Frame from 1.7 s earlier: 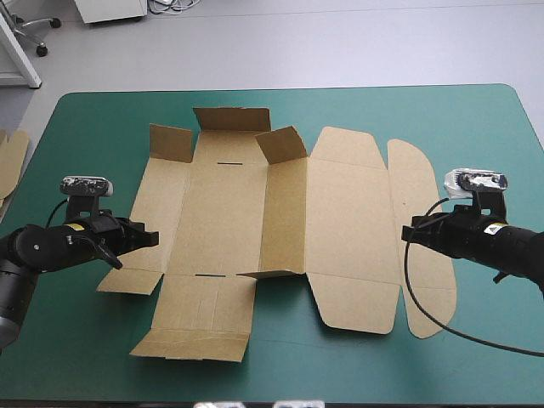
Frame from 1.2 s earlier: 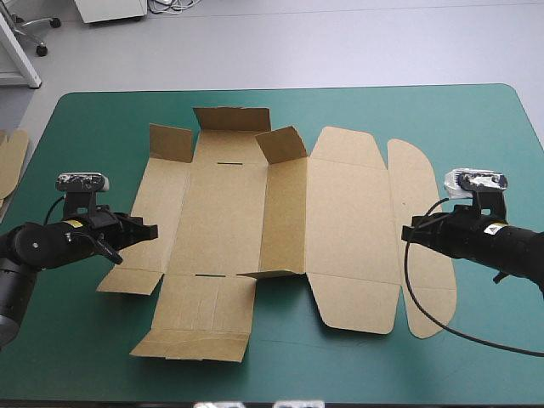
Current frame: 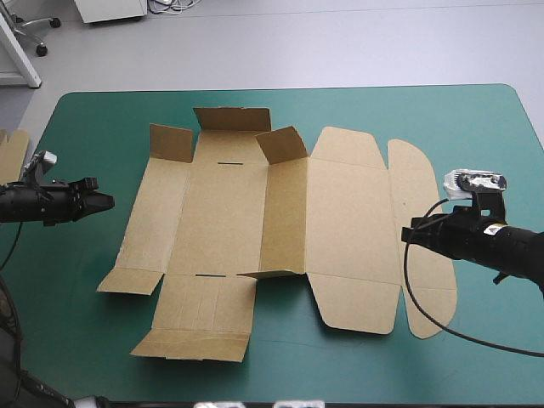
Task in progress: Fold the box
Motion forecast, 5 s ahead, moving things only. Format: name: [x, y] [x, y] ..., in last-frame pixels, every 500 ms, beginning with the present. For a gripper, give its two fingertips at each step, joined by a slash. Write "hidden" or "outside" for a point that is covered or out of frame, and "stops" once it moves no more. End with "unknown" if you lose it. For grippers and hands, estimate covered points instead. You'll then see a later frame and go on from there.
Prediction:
brown cardboard box: [280, 235] [280, 235] [280, 235] [280, 235] [281, 235] [281, 237] [282, 243] [282, 250] [289, 265] [294, 273] [280, 263]
left gripper: [114, 200]/[114, 205] [123, 208]/[115, 217] [132, 216]/[116, 228] [142, 223]/[122, 236] [155, 223]/[144, 232] [164, 224]/[159, 229] [163, 224]/[158, 229] [162, 224]/[157, 229] [193, 219]/[188, 223] [216, 213]/[211, 217] [211, 199]/[206, 203]

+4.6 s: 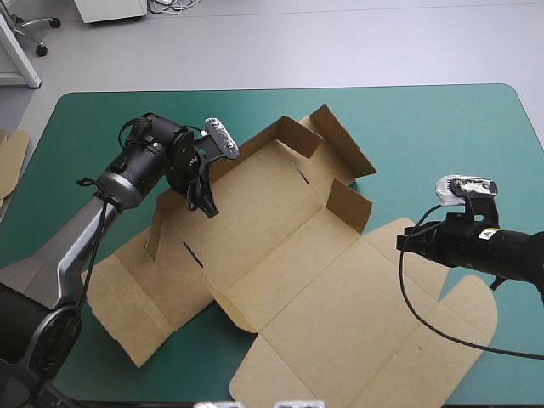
brown cardboard box: [293, 271] [278, 261] [266, 252] [273, 260] [280, 268] stops
left gripper: [216, 212]/[211, 216] [210, 196]/[205, 201] [205, 185]/[201, 187] [218, 186]/[214, 184] [230, 189]/[227, 182] [232, 196]/[229, 189] stops
right gripper: [398, 240]/[398, 247] [397, 241]/[397, 247] [397, 241]/[397, 247] [397, 241]/[397, 247] [397, 241]/[397, 247] [398, 225]/[398, 232] [392, 160]/[392, 166] [376, 125]/[376, 131] [373, 127]/[373, 134] [373, 142]/[373, 148] [372, 160]/[373, 165]

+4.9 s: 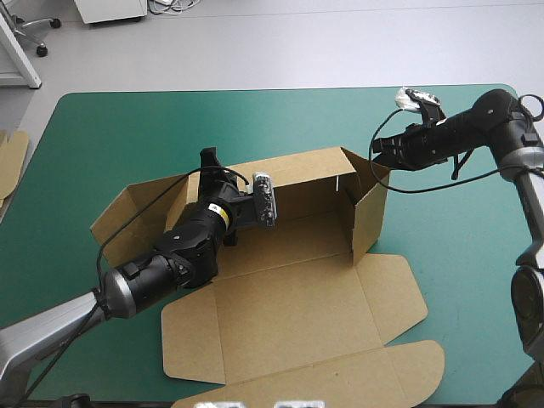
brown cardboard box: [278, 270] [277, 270] [277, 270] [276, 270] [276, 269] [276, 268] [275, 266] [272, 264] stops
right gripper: [372, 157]/[373, 162] [370, 180]/[371, 185] [367, 191]/[367, 196] [362, 201]/[363, 206] [352, 207]/[353, 212] [342, 213]/[344, 218] [332, 218]/[333, 223] [327, 210]/[329, 215] [322, 204]/[324, 209] [316, 204]/[317, 209] [311, 205]/[313, 210]

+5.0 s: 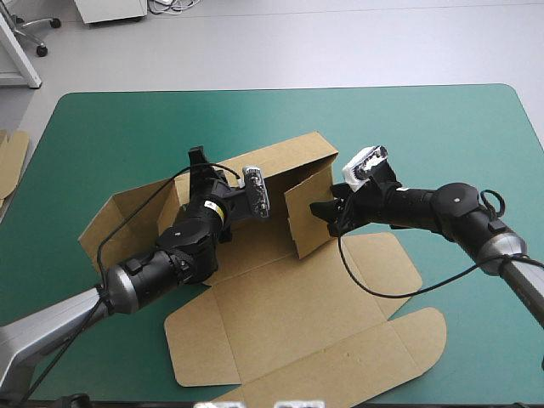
left gripper: [224, 194]/[222, 187] [224, 195]/[222, 188] [224, 195]/[222, 188] [226, 201]/[224, 194] [227, 205]/[224, 198] [227, 205]/[224, 199] [227, 205]/[224, 198] stops
right gripper: [310, 206]/[312, 211] [332, 198]/[334, 203] [363, 169]/[364, 175] [373, 144]/[374, 150] [374, 136]/[374, 142] [364, 152]/[364, 158] [355, 175]/[356, 180] [346, 197]/[347, 202] [334, 201]/[336, 206] [321, 201]/[324, 206] [309, 201]/[312, 205]

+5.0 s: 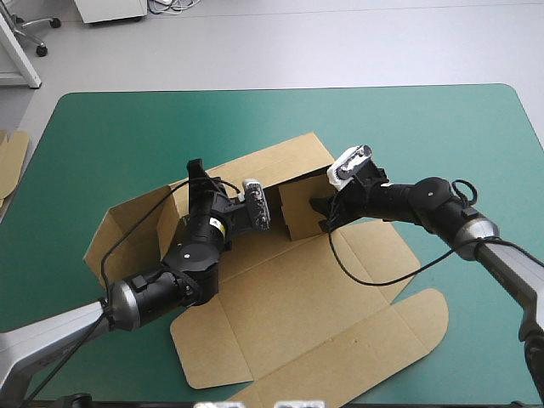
brown cardboard box: [269, 261] [269, 262] [269, 263] [271, 263] [273, 264] [274, 266] [282, 269] [295, 268] [293, 272] [294, 270] [296, 269]
left gripper: [224, 202]/[221, 196] [224, 202]/[221, 196] [224, 202]/[221, 196] [236, 223]/[225, 199] [254, 249]/[235, 204] [228, 219]/[190, 174] [157, 169]/[90, 139] [122, 174]/[49, 153] stops
right gripper: [309, 201]/[312, 206] [311, 199]/[317, 196] [313, 197]/[323, 185] [315, 197]/[324, 185] [315, 198]/[323, 189] [319, 199]/[326, 193] [332, 197]/[339, 193] [355, 185]/[362, 182] [338, 175]/[345, 173] [331, 169]/[340, 167] [323, 162]/[335, 160]

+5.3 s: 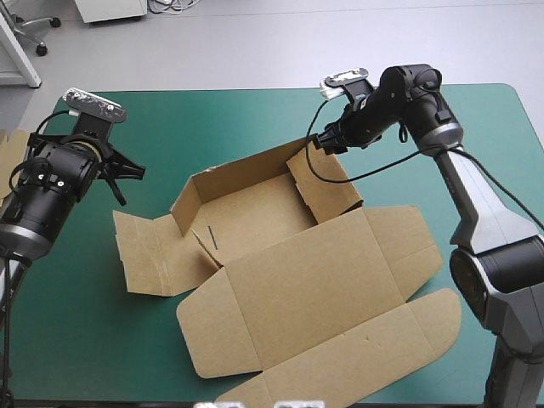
brown cardboard box: [297, 269] [297, 269] [297, 269] [300, 267] [318, 250] [340, 212] [326, 198] [290, 201] [278, 206] [293, 215] [304, 222]
left gripper: [126, 174]/[53, 155] [127, 174]/[54, 156] [128, 175]/[55, 156] [128, 175]/[55, 156] [127, 174]/[55, 157] [120, 170]/[61, 161] [108, 174]/[91, 178] [108, 191]/[104, 198] [122, 191]/[121, 197] [156, 182]/[156, 189] [176, 178]/[176, 184]
right gripper: [326, 152]/[338, 150] [332, 185]/[342, 183] [330, 188]/[342, 185] [336, 196]/[352, 190] [370, 176]/[377, 174] [414, 143]/[421, 141] [423, 135]/[431, 133] [408, 136]/[416, 133] [394, 134]/[401, 132] [378, 140]/[385, 137] [368, 146]/[376, 144]

